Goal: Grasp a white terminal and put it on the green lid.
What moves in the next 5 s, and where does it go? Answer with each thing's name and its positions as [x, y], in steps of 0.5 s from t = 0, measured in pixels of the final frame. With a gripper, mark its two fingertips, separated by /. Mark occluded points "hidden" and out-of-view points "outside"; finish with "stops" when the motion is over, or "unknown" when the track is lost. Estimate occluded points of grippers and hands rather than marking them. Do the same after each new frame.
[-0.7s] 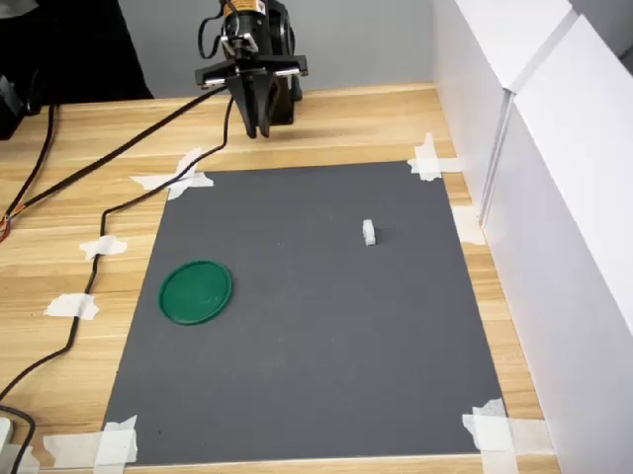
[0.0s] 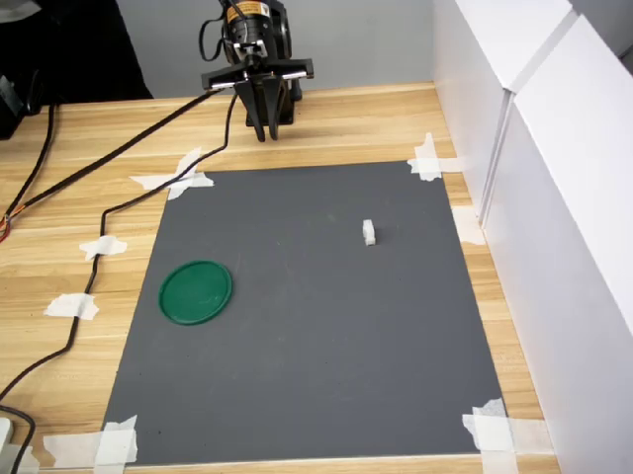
gripper: [275, 140]/[264, 141] [275, 140]/[264, 141] [270, 115]/[259, 117] [265, 109]/[260, 110] [278, 120]/[258, 126] [311, 143]/[260, 158] [375, 166]/[325, 185] [365, 190]/[318, 207] [361, 199]/[316, 215] [368, 203]/[321, 218] [379, 210]/[331, 226]

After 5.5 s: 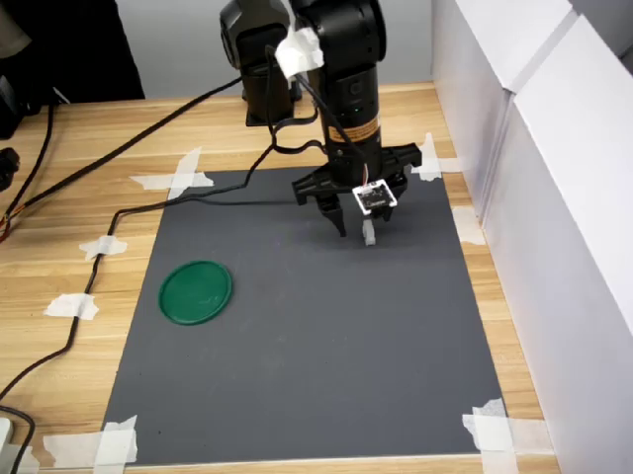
white terminal: [369, 232] [369, 232] [369, 232] [335, 236] [293, 240] [187, 260] [195, 274] stops
gripper: [388, 213]/[340, 229] [395, 214]/[348, 230] [391, 225]/[350, 238] [375, 229]/[364, 232] [300, 237]/[291, 239] [191, 261]/[181, 262] [210, 270]/[185, 274] [190, 250]/[148, 253] [217, 148]/[216, 149] [232, 92]/[232, 92] [246, 102]/[246, 102]

